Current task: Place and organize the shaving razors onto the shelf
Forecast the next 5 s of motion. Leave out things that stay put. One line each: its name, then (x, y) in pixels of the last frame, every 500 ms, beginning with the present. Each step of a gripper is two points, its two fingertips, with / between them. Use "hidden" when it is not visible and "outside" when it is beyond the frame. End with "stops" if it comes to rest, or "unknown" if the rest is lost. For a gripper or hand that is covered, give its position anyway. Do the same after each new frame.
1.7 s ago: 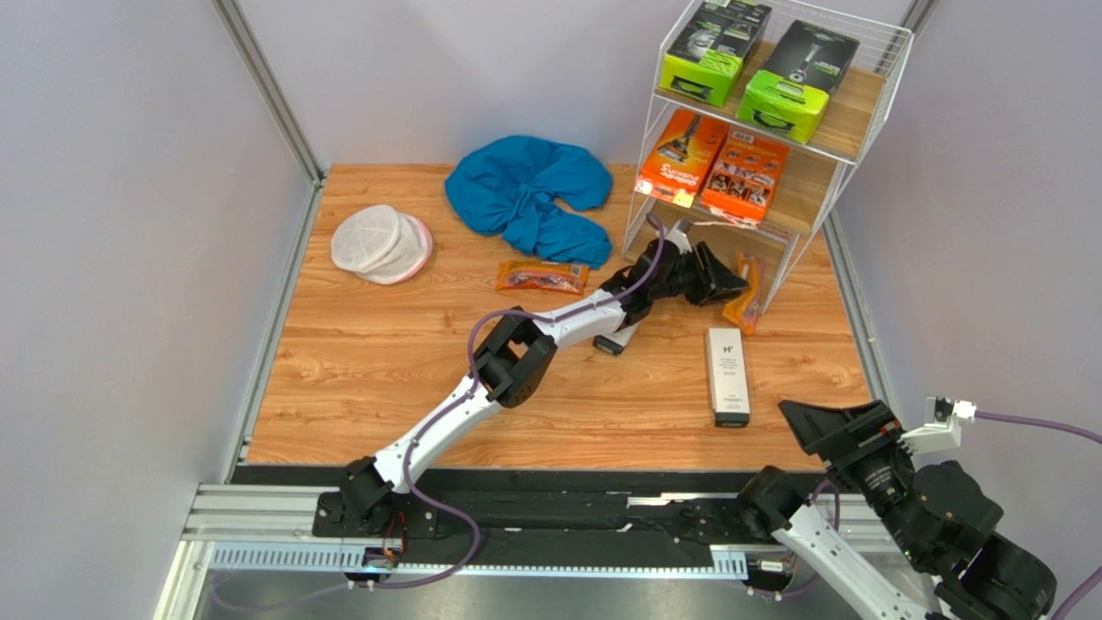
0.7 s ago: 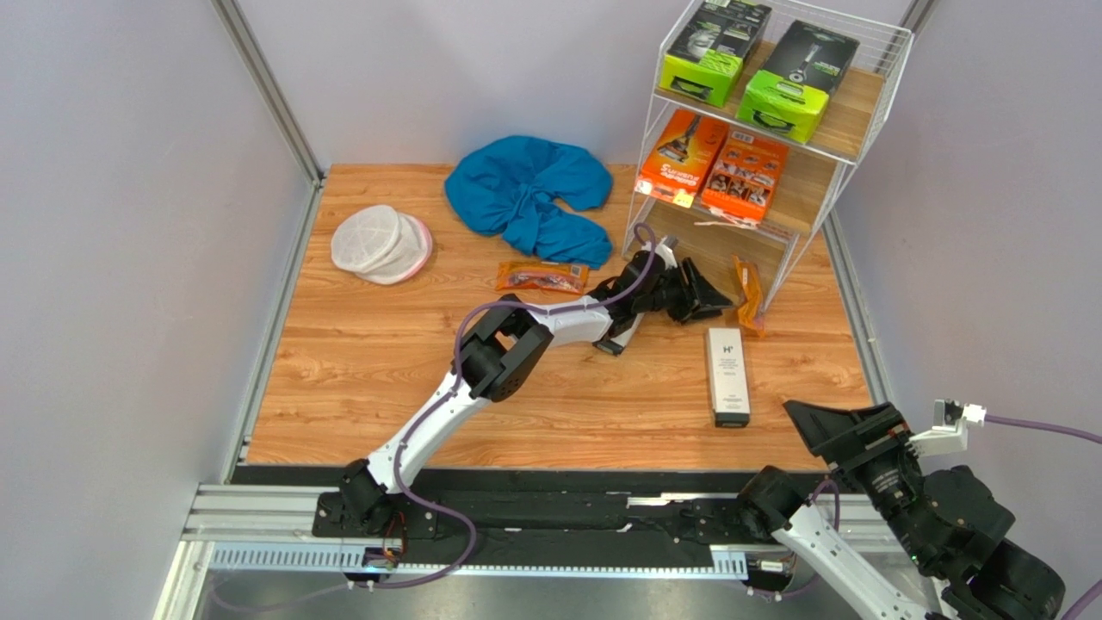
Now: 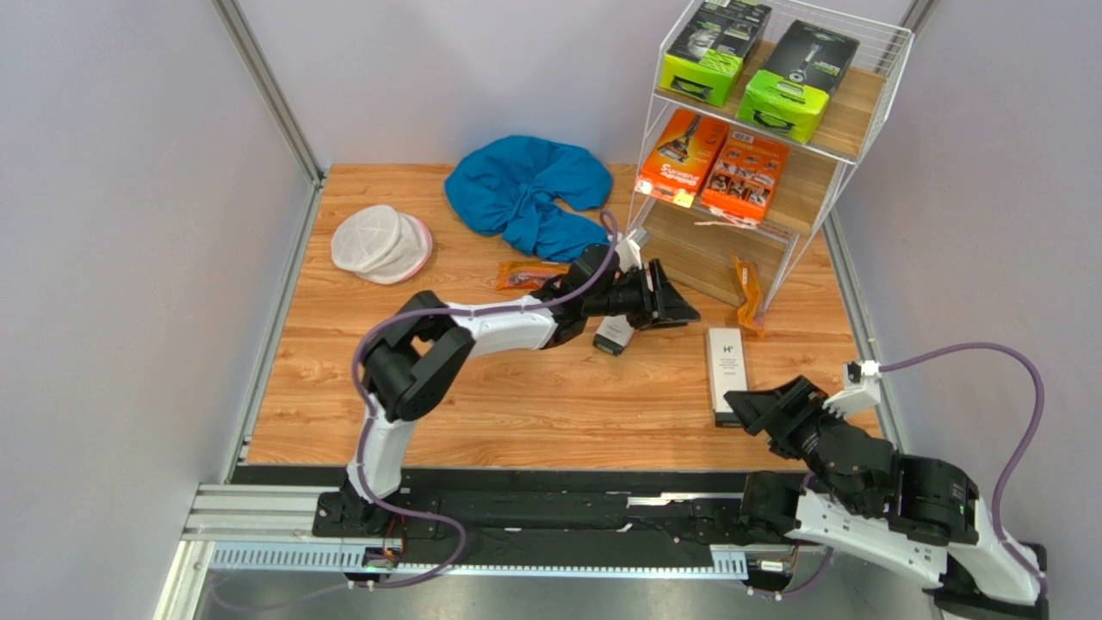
robot's left gripper: (687, 323)/(700, 318) (648, 345)/(663, 347) (552, 316)/(573, 318) (515, 352)/(537, 355) (503, 362)/(525, 365) (494, 378)/(516, 381) (494, 381)/(515, 384) stops
robot's right gripper: (731, 394)/(756, 408) (666, 395)/(701, 396) (618, 429)/(661, 414) (642, 353)/(664, 347) (668, 327)/(668, 327) (709, 309)/(709, 309) (730, 302)/(730, 302) (746, 300)/(746, 300) (747, 290)/(747, 290) (748, 282)/(748, 282) (723, 294)/(723, 294)

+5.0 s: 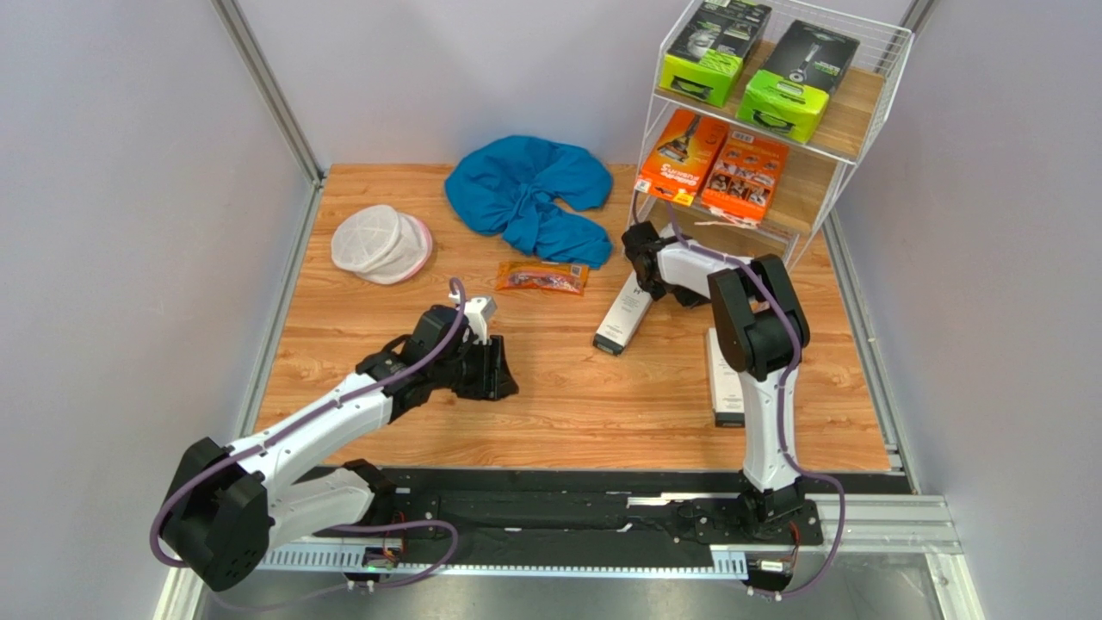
orange razor packet: (542, 276) (542, 276) (542, 276) (542, 276) (547, 311) (547, 330) (543, 327) (536, 314) (523, 311) (515, 310) (527, 331)
robot's left gripper: (498, 387)/(517, 389) (496, 380)/(518, 381) (502, 280)/(526, 279) (522, 258)/(544, 260) (526, 296)/(546, 298) (511, 312)/(535, 314) (541, 330)/(562, 343) (536, 309)/(557, 322) (511, 304)/(534, 317) (505, 301)/(529, 314) (529, 315)/(529, 315)
robot's right gripper: (726, 294)/(726, 294) (690, 333)/(690, 333) (638, 367)/(638, 367) (642, 393)/(642, 393) (645, 396)/(645, 396) (642, 397)/(643, 397) (631, 401)/(634, 401) (632, 403)/(637, 402) (632, 406)/(638, 405) (631, 408)/(637, 408) (609, 407)/(644, 403)

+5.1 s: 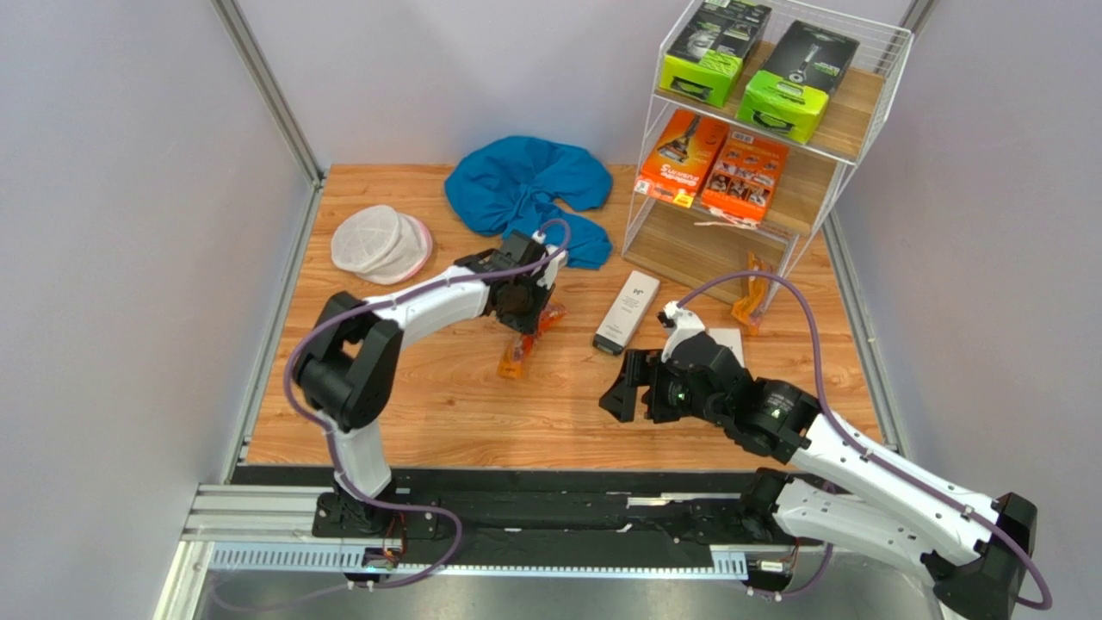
orange razor packet: (530, 338) (573, 360) (590, 381) (605, 370) (611, 364) (613, 360) (619, 352) (657, 364) (685, 310) (717, 272) (715, 280)
robot's left gripper: (534, 331)/(534, 331) (575, 359)/(575, 359) (599, 383)/(599, 383) (576, 380)/(589, 395) (564, 389)/(593, 416) (574, 381)/(590, 393) (592, 386)/(595, 389) (625, 399)/(629, 401) (673, 352)/(676, 351) (710, 313)/(713, 311) (711, 321)/(714, 319)
robot's right gripper: (603, 400)/(641, 397) (593, 370)/(623, 372) (595, 369)/(602, 370) (617, 356)/(619, 357) (622, 352)/(623, 353) (622, 351)/(623, 352) (616, 350)/(632, 359) (698, 348)/(723, 366) (781, 366)/(807, 389) (796, 375)/(823, 398) (809, 380)/(834, 403)

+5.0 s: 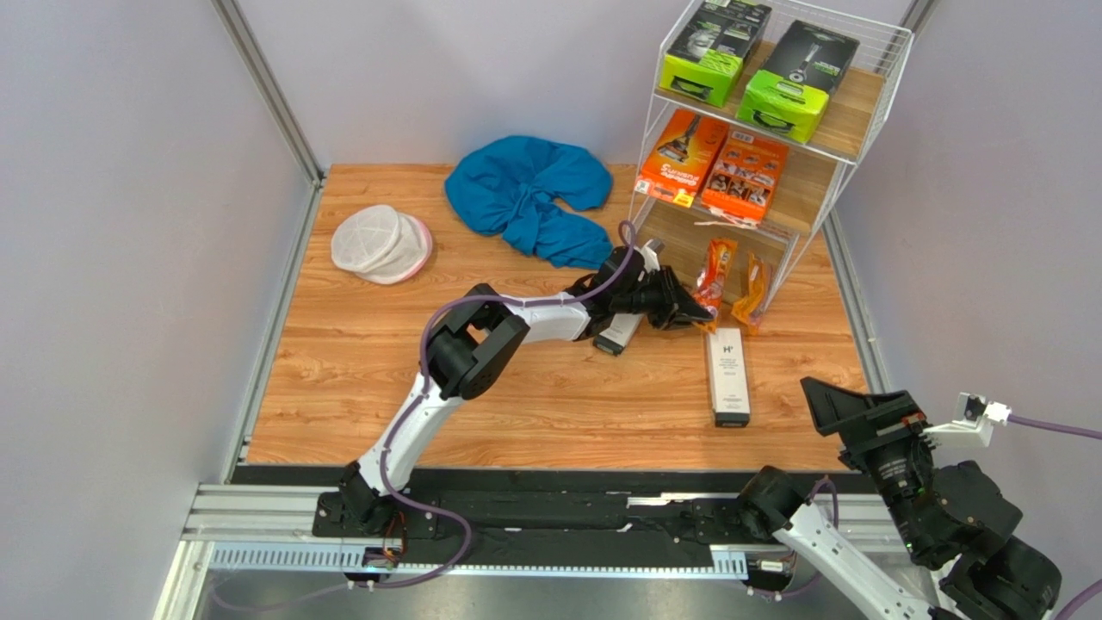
white razor box: (627, 312) (627, 312) (627, 312) (627, 312) (627, 315) (627, 315) (624, 318) (623, 319) (623, 319) (615, 317) (594, 339)
robot's left gripper: (710, 321)/(713, 319) (730, 306)/(733, 303) (729, 305)/(733, 303) (715, 307)/(731, 295) (704, 310)/(720, 300) (723, 290)/(734, 282) (695, 312)/(710, 302) (661, 323)/(686, 319) (594, 328)/(637, 339) (590, 330)/(626, 341) (574, 356)/(598, 365)
robot's right gripper: (809, 379)/(834, 403) (807, 382)/(832, 407) (804, 384)/(829, 408) (795, 385)/(821, 410) (788, 386)/(815, 410) (788, 386)/(815, 411) (784, 388)/(811, 412) (753, 393)/(783, 415) (724, 390)/(756, 410) (720, 390)/(752, 409) (672, 387)/(707, 405)

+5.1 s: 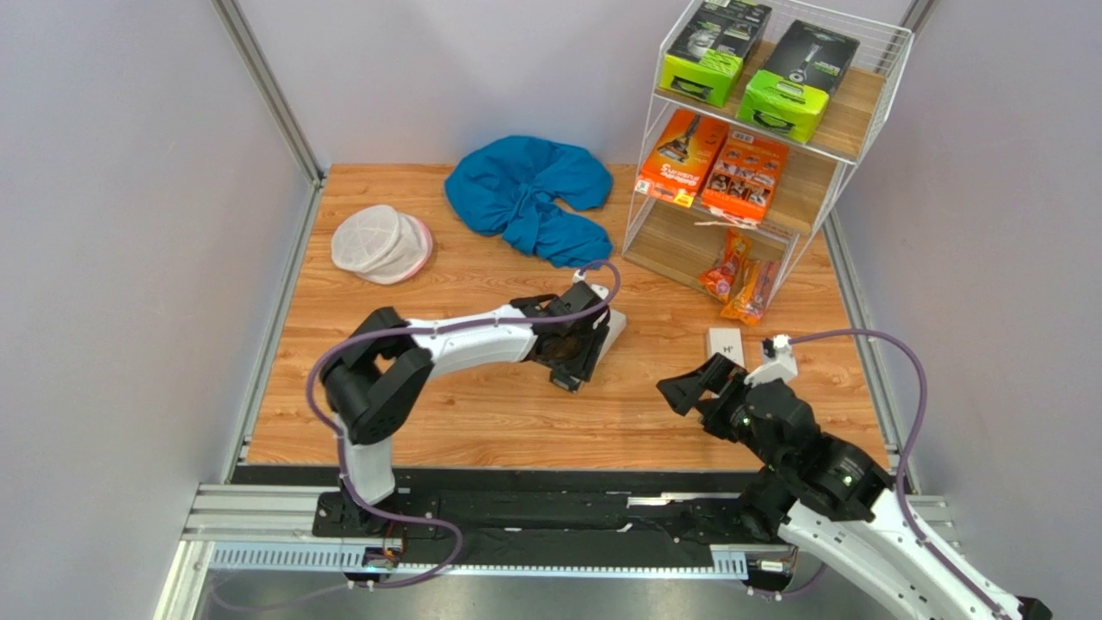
white razor box: (587, 348) (603, 361) (607, 379) (615, 377) (645, 363) (652, 359) (656, 357) (665, 358) (680, 328) (688, 269) (690, 256)
robot's left gripper: (565, 366)/(589, 375) (573, 394)/(597, 409) (567, 403)/(590, 420) (542, 384)/(581, 405) (543, 381)/(572, 376) (586, 382)/(597, 374) (610, 389)/(617, 380) (627, 379)/(627, 378) (648, 348)/(650, 346) (658, 291)/(660, 289) (661, 282)/(663, 279)
robot's right gripper: (660, 385)/(696, 402) (619, 362)/(649, 377) (620, 360)/(629, 366) (635, 355)/(642, 361) (677, 348)/(682, 352) (685, 346)/(689, 349) (685, 344)/(688, 348) (697, 343)/(707, 354) (746, 357)/(763, 380) (781, 365)/(800, 390) (787, 371)/(809, 396)

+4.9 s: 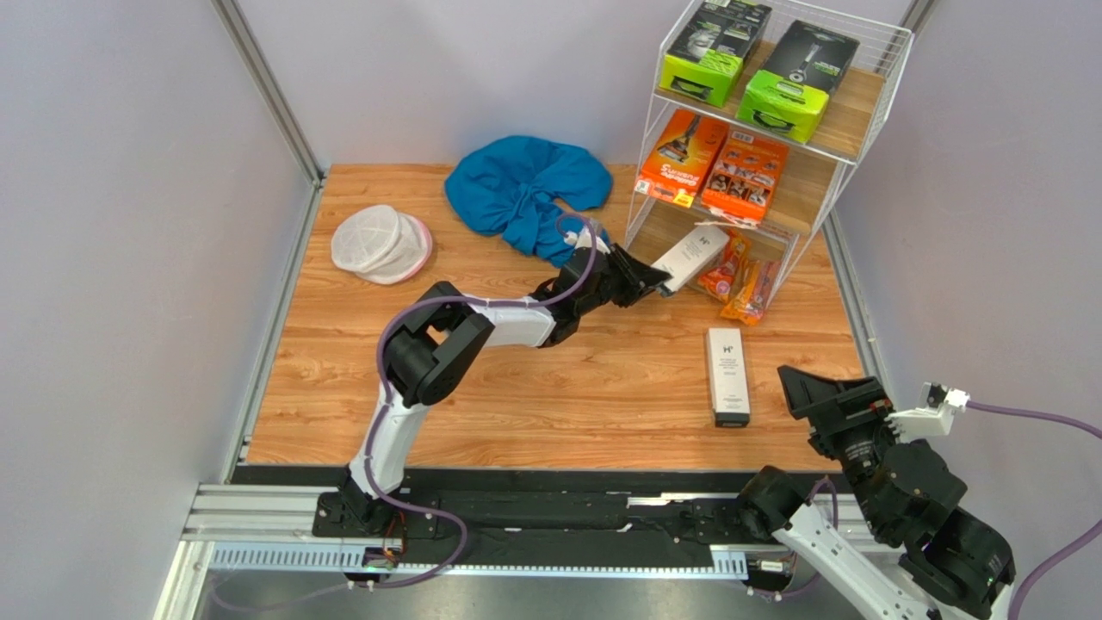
white razor box: (689, 258) (694, 250) (711, 248) stops
white razor box: (728, 375) (728, 375) (728, 375) (728, 375) (728, 375) (728, 375) (728, 375) (728, 375) (720, 371) (733, 347) (744, 335)
robot's left gripper: (665, 278)/(668, 276) (673, 271)/(675, 268) (691, 266)/(694, 264) (680, 287)/(698, 272) (654, 306)/(681, 286) (617, 342)/(646, 327) (573, 391)/(604, 384) (578, 399)/(608, 392) (582, 404)/(610, 395) (615, 373)/(641, 369) (654, 335)/(683, 344)
robot's right gripper: (785, 368)/(807, 394) (800, 378)/(823, 404) (808, 385)/(833, 413) (805, 388)/(831, 416) (779, 390)/(809, 417) (706, 372)/(756, 396) (695, 378)/(744, 399) (705, 369)/(751, 390) (712, 377)/(725, 384) (714, 346)/(723, 356) (731, 338)/(733, 350)

